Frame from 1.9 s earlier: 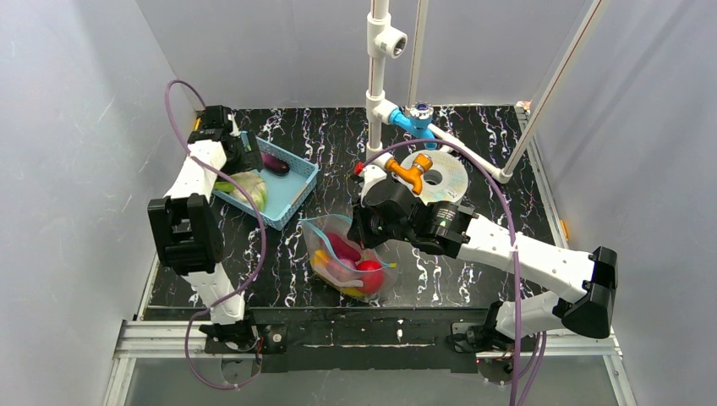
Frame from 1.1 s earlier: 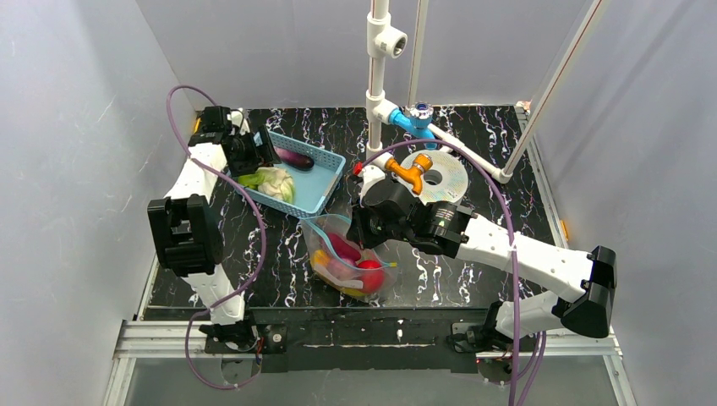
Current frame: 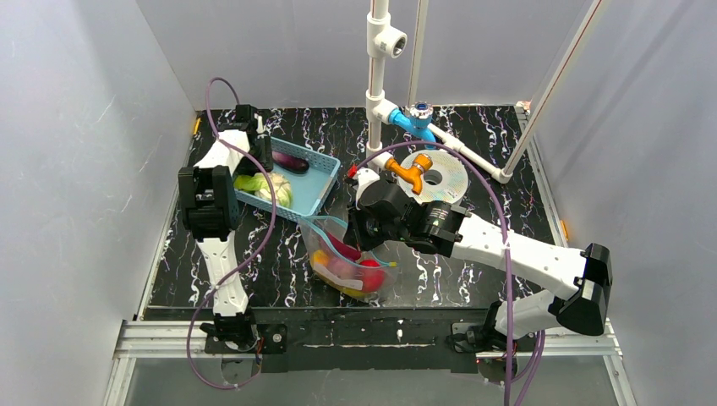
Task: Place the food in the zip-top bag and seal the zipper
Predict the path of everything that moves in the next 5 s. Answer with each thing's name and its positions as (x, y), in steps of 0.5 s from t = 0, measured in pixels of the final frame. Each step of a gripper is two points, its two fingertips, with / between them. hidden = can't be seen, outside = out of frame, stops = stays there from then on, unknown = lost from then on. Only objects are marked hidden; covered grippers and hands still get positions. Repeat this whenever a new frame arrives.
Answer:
dark round plum: hidden hidden hidden hidden (298, 214) (310, 225) (315, 230) (321, 236) (325, 240) hidden hidden
robot's left gripper: (252, 172)/(267, 172) (248, 166)/(263, 166) (246, 160)/(263, 159) (259, 162)/(276, 161) (289, 211)/(299, 213) (314, 233)/(323, 234) (313, 238)/(325, 237) (315, 235)/(329, 234) (309, 232)/(326, 232) (298, 237)/(316, 240) (288, 246)/(307, 249)
robot's right gripper: (345, 240)/(345, 240) (344, 240)/(344, 240) (340, 238)/(340, 238) (335, 234)/(335, 234) stops

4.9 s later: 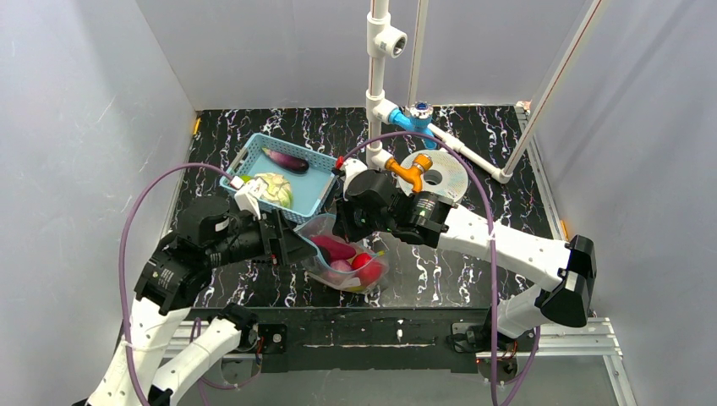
clear zip-top bag: (342, 255) (346, 253) (351, 252) (358, 254) (366, 256) stops
cauliflower: (270, 188) (270, 188) (270, 188) (270, 188) (270, 188) (277, 190) (284, 191) stops
green pear: (244, 184) (244, 184) (244, 184) (244, 184) (244, 184) (250, 186) (258, 187) (264, 188) (267, 188) (264, 182) (259, 173)
dark round plum: hidden hidden (335, 259) (341, 260) stops
red apple: (366, 268) (372, 266) (378, 263) (386, 266) (394, 270) stops
magenta sweet potato: (333, 248) (338, 246) (345, 244) (353, 246) (361, 249) stops
pink onion: (341, 270) (346, 271) (352, 271) (359, 274) stops
robot's left gripper: (299, 248)/(316, 251) (270, 226)/(296, 227) (238, 185)/(267, 176) (234, 174)/(246, 169) (235, 183)/(254, 178) (240, 184)/(259, 179) (245, 183)/(263, 179) (263, 183)/(284, 179) (261, 187)/(282, 183) (265, 188)/(283, 185) (248, 168)/(269, 165)
robot's right gripper: (334, 230)/(334, 230) (332, 231)/(332, 231) (346, 228)/(346, 228) (361, 230)/(361, 230) (366, 232)/(366, 232) (366, 232)/(366, 232) (366, 233)/(366, 233) (365, 233)/(365, 233) stops

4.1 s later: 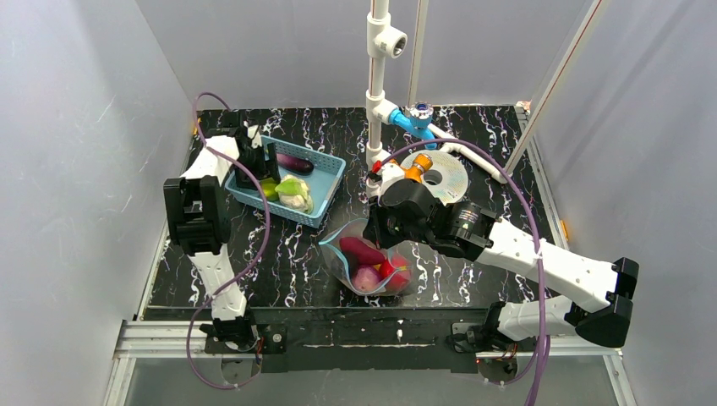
clear zip-top bag: (366, 258) (365, 257) (363, 257) (343, 247) (335, 246) (336, 249) (336, 250) (334, 250) (332, 252) (338, 254) (339, 256)
green pear: (268, 188) (263, 180) (258, 172) (263, 181) (282, 209) (303, 236) (320, 247) (345, 251) (345, 255) (350, 255) (351, 256)
dark round plum: (348, 264) (347, 263) (345, 263) (323, 254) hidden hidden hidden (311, 257) (310, 259) hidden hidden
red apple: (394, 271) (393, 271) (391, 270) (371, 260) (361, 259) (358, 261) (357, 262) (359, 261) (358, 263) (364, 263) (366, 263)
magenta sweet potato: (361, 250) (360, 250) (359, 249) (337, 240) (328, 238) (328, 240) (328, 241) (324, 240) (321, 243) (327, 245) (329, 247)
pink onion: (366, 278) (364, 278) (362, 277) (342, 269) (331, 267) (327, 268) (325, 269) (327, 271) (328, 274) (337, 274) (341, 275)
robot's left gripper: (261, 187)/(282, 183) (265, 188)/(283, 185) (249, 168)/(270, 165) (251, 173)/(272, 173) (286, 217)/(297, 217) (304, 240)/(315, 239) (304, 241)/(324, 236) (290, 242)/(309, 242) (283, 244)/(302, 255) (310, 246)/(310, 247) (303, 250)/(303, 250)
robot's right gripper: (364, 234)/(364, 234) (364, 235)/(364, 235) (360, 233)/(360, 233) (336, 221)/(336, 221) (322, 221)/(322, 221) (324, 219)/(324, 219) (324, 220)/(324, 220) (323, 221)/(323, 221) (325, 227)/(325, 227) (330, 230)/(330, 230) (337, 230)/(346, 224)

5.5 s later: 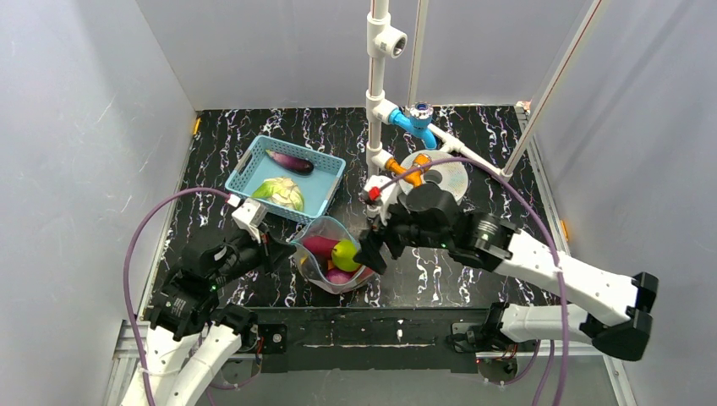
clear zip-top bag: (333, 256) (330, 255) (330, 255) (329, 254) (332, 249) (340, 251) (341, 253) (342, 255) (342, 260) (349, 268) (358, 251)
green pear: (346, 256) (342, 255) (341, 255) (341, 255) (345, 245) (346, 247) (347, 247) (348, 248) (352, 251) (357, 253) (368, 238)
dark round plum: hidden hidden hidden hidden hidden hidden hidden hidden (326, 277) (334, 286) (345, 266)
red apple: (361, 266) (358, 265) (358, 265) (358, 265) (364, 262) (366, 262) (366, 264) (368, 264) (372, 261) (376, 261) (381, 244)
magenta sweet potato: (324, 248) (320, 247) (320, 247) (320, 247) (326, 243) (328, 247) (328, 247) (329, 248) (328, 252) (334, 264) (342, 247)
pink onion: (338, 274) (336, 273) (335, 273) (334, 272) (339, 269) (343, 272) (342, 271) (344, 271) (349, 273) (359, 278) (369, 259)
orange mango: (311, 267) (309, 267) (309, 267) (308, 267) (314, 266) (315, 266) (316, 266) (317, 267) hidden (333, 294) (336, 270)
yellow banana: hidden hidden hidden hidden (341, 280) (342, 281) (342, 283) (344, 284) (349, 285) (354, 297) (350, 277)
robot's left gripper: (296, 246)/(296, 246) (292, 244)/(292, 244) (292, 244)/(292, 244) (289, 243)/(289, 243) (290, 231)/(303, 242) (352, 223)/(359, 241) (375, 231)/(379, 240) (377, 237)/(379, 242) (379, 242)/(379, 243) (365, 237)/(366, 238) (338, 242)/(339, 243)
robot's right gripper: (353, 258)/(370, 227) (372, 273)/(380, 240) (365, 277)/(362, 247) (361, 256)/(361, 255) (367, 242)/(367, 242) (367, 243)/(367, 243) (370, 243)/(370, 243) (371, 245)/(371, 245) (372, 246)/(372, 246) (375, 237)/(375, 237) (393, 220)/(393, 220)

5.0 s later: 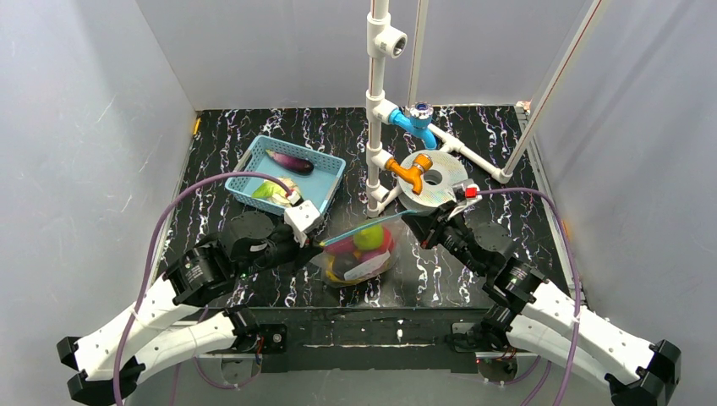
clear zip-top bag: (358, 250) (362, 253) (372, 246) (383, 246) (388, 256) (407, 258) (413, 257) stops
green pear: (369, 237) (374, 238) (387, 233) (397, 238) (398, 251) (420, 245) (429, 242) stops
dark round plum: (345, 265) (351, 267) (358, 254) (365, 245) (369, 248) (392, 239) (400, 234) stops
red apple: (381, 243) (385, 248) (399, 246) (411, 259) (411, 279) (428, 280) (433, 279) stops
magenta sweet potato: (343, 246) (348, 247) (361, 235) (376, 230) (378, 240) hidden hidden hidden hidden hidden hidden
pink onion: (370, 258) (376, 260) (383, 256) (386, 261) (386, 271) (410, 264) (417, 258) stops
orange mango: (336, 269) (342, 274) (358, 266) (375, 260) hidden (392, 268) (396, 266) stops
yellow banana: (350, 276) (355, 280) (371, 272) (387, 276) (388, 291) (396, 291) (402, 289) stops
robot's left gripper: (323, 245)/(323, 245) (314, 249)/(315, 250) (305, 244)/(317, 257) (290, 236)/(310, 253) (269, 233)/(299, 251) (261, 236)/(293, 251) (252, 242)/(283, 255) (253, 242)/(285, 255) (245, 241)/(277, 253) stops
robot's right gripper: (405, 213)/(405, 213) (412, 212)/(412, 212) (421, 214)/(421, 214) (412, 235)/(412, 235) (410, 235)/(410, 235) (452, 237)/(452, 237) (470, 237)/(471, 237) (457, 224)/(481, 233) (456, 213)/(489, 220) (480, 218)/(512, 224) (486, 216)/(518, 224)

